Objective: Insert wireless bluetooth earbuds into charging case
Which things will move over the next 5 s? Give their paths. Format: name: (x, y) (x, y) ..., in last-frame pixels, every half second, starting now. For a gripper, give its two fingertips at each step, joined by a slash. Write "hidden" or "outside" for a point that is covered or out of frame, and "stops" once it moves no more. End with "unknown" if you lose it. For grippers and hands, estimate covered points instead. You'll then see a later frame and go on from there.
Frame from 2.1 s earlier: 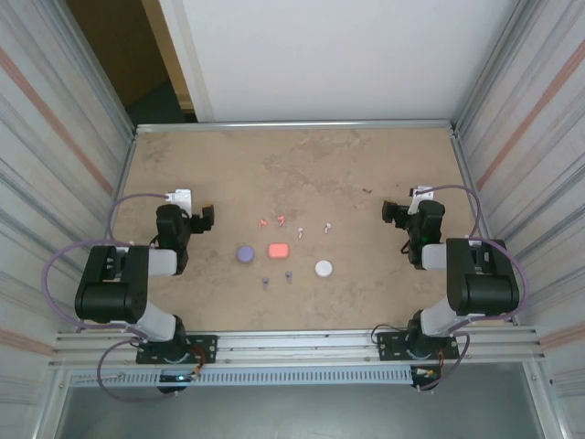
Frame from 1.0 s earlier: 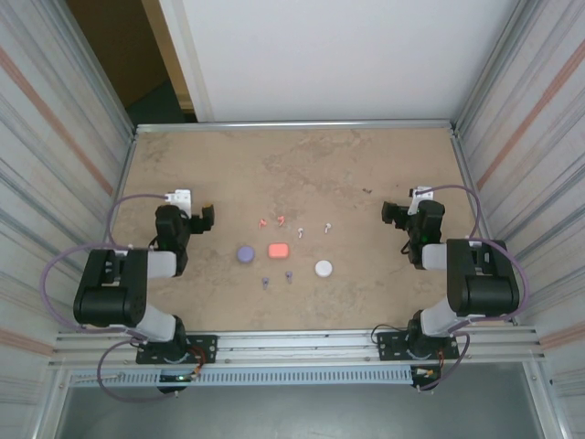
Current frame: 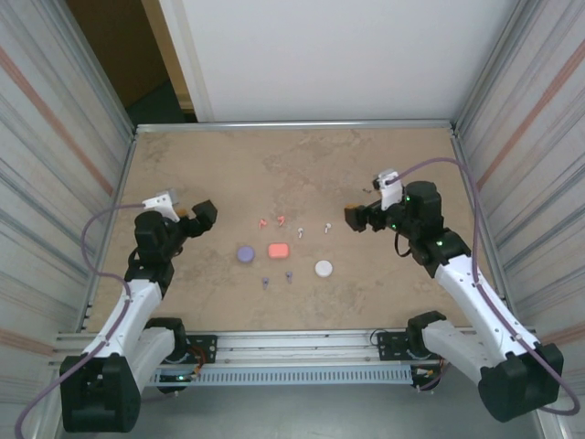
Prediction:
pink charging case: (278, 251) (278, 251) (278, 251) (278, 251) (278, 251) (278, 250) (279, 239) (282, 222) (284, 205) stops
robot's left gripper: (187, 209)/(211, 201) (195, 217)/(216, 210) (186, 221)/(209, 214) (186, 224)/(209, 215) (186, 224)/(209, 216) (186, 225)/(209, 216) (188, 225)/(211, 216) (212, 215)/(226, 213) (258, 215)/(267, 224) (270, 214)/(279, 220) (280, 209)/(286, 213)
robot's right gripper: (347, 207)/(375, 192) (312, 258)/(321, 225) (293, 261)/(292, 229) (284, 266)/(282, 236) (282, 263)/(281, 237) (281, 260)/(280, 240) (281, 255)/(280, 242) (284, 226)/(284, 211) (289, 214)/(290, 199) stops

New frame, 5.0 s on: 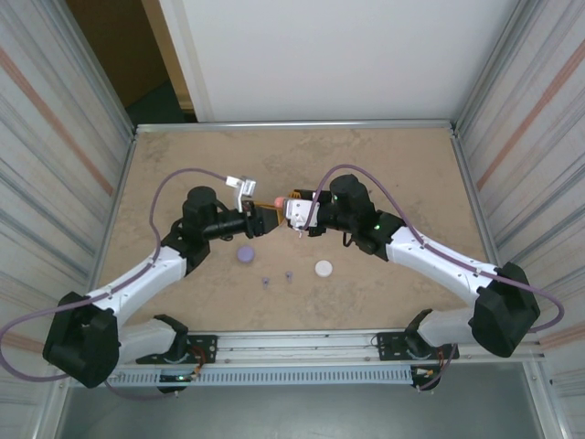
pink charging case: (284, 206) (284, 205) (284, 205) (282, 206) (281, 207) (282, 208) (283, 208) (283, 207) (282, 205) (275, 207) (261, 211)
robot's left gripper: (280, 209)/(286, 213) (284, 209)/(288, 211) (286, 209)/(289, 211) (285, 210)/(287, 212) (281, 210)/(283, 214) (282, 211)/(284, 216) (283, 211)/(285, 217) (282, 209)/(284, 214) (283, 211)/(285, 216) (276, 210)/(278, 216) (260, 216)/(263, 223)
robot's right gripper: (287, 215)/(289, 200) (287, 215)/(289, 200) (288, 216)/(291, 197) (294, 232)/(307, 196) (303, 228)/(319, 199) (294, 216)/(308, 192) (289, 208)/(301, 187) (288, 203)/(300, 183) (289, 194)/(303, 176) (318, 173)/(338, 164) (302, 192)/(321, 190)

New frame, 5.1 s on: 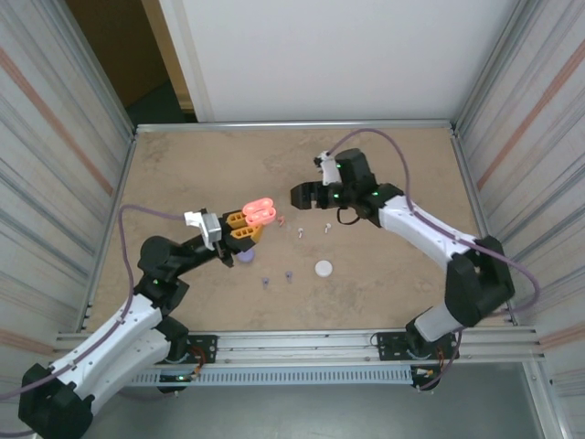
pink charging case: (259, 212) (258, 213) (258, 213) (258, 213) (259, 213) (260, 214) (260, 214) (261, 216) (265, 217) (272, 216) (274, 215)
pink earbud: hidden hidden hidden hidden hidden hidden hidden hidden (295, 202) (290, 203) (281, 207)
robot's left gripper: (259, 218)/(261, 224) (256, 219)/(259, 226) (257, 219)/(260, 226) (257, 219)/(260, 226) (258, 219)/(262, 226) (259, 219)/(262, 226) (259, 219)/(262, 226) (259, 223)/(262, 229) (265, 223)/(268, 229) (272, 222)/(274, 227) (273, 221)/(275, 226)
robot's right gripper: (291, 197)/(310, 194) (260, 213)/(275, 209) (256, 218)/(267, 215) (253, 219)/(263, 215) (256, 223)/(265, 220) (258, 224)/(264, 222) (261, 226)/(264, 225) (282, 211)/(285, 210) (309, 196)/(312, 194) (298, 201)/(301, 197) (277, 208)/(280, 204)

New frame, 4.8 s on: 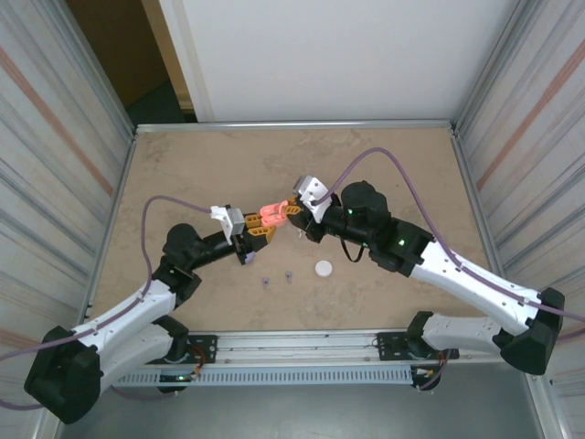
pink charging case: (274, 215) (274, 215) (273, 215) (273, 215) (273, 216) (273, 215) (271, 214) (268, 212) (264, 211) (261, 212) (259, 213)
pink earbud: (283, 206) (275, 210) (268, 212) (265, 216) (266, 218) (267, 218) (266, 218) (263, 216) (258, 215) (256, 217) (253, 217)
robot's left gripper: (273, 221)/(275, 226) (273, 220)/(275, 226) (273, 220)/(275, 226) (273, 221)/(275, 226) (273, 221)/(276, 227) (272, 221)/(275, 226) (271, 219)/(274, 225) (267, 217)/(270, 223) (263, 217)/(266, 223) (260, 218)/(264, 224) (258, 218)/(261, 225)
robot's right gripper: (285, 208)/(287, 204) (270, 209)/(272, 205) (270, 214)/(272, 209) (268, 217)/(270, 212) (268, 221)/(271, 212) (265, 229)/(274, 208) (280, 219)/(296, 192) (310, 201)/(333, 182) (332, 193)/(361, 181) (328, 195)/(356, 186) (314, 193)/(343, 188)

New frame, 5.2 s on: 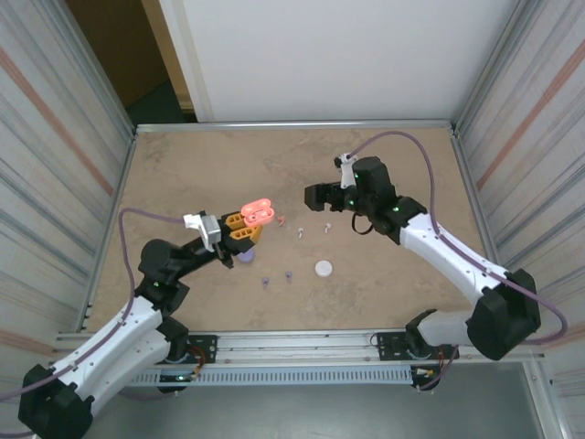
pink earbud: (281, 220) (281, 220) (281, 220) (281, 220) (281, 220) (281, 220) (281, 220) (285, 216) (294, 207) (304, 197) (307, 198)
robot's right gripper: (308, 192)/(335, 188) (294, 200)/(312, 199) (281, 212)/(293, 212) (278, 216)/(287, 218) (277, 215)/(286, 216) (278, 216)/(285, 217) (279, 218)/(284, 218) (279, 217)/(282, 217) (286, 207)/(288, 207) (305, 196)/(308, 195) (316, 191)/(319, 189)

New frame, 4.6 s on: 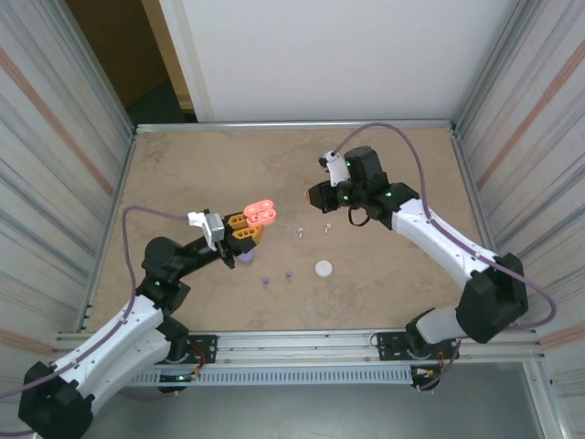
pink charging case: (260, 214) (266, 212) (271, 211) stops
pink earbud: (255, 219) (261, 217) (265, 215) stops
pink earbud: (306, 195) (307, 198) (305, 201) (293, 202) (286, 204) (281, 207) (279, 210) stops
robot's left gripper: (260, 219)/(262, 226) (267, 217)/(270, 223) (271, 217)/(274, 223) stops
robot's right gripper: (308, 194)/(311, 194) (317, 192)/(320, 190) (305, 201)/(307, 198) (296, 201)/(298, 198) (286, 204)/(287, 200) (283, 206)/(284, 202) (282, 207)/(283, 203) (281, 210)/(282, 205) (279, 217)/(282, 203) (289, 209)/(297, 186) (303, 205)/(322, 179)

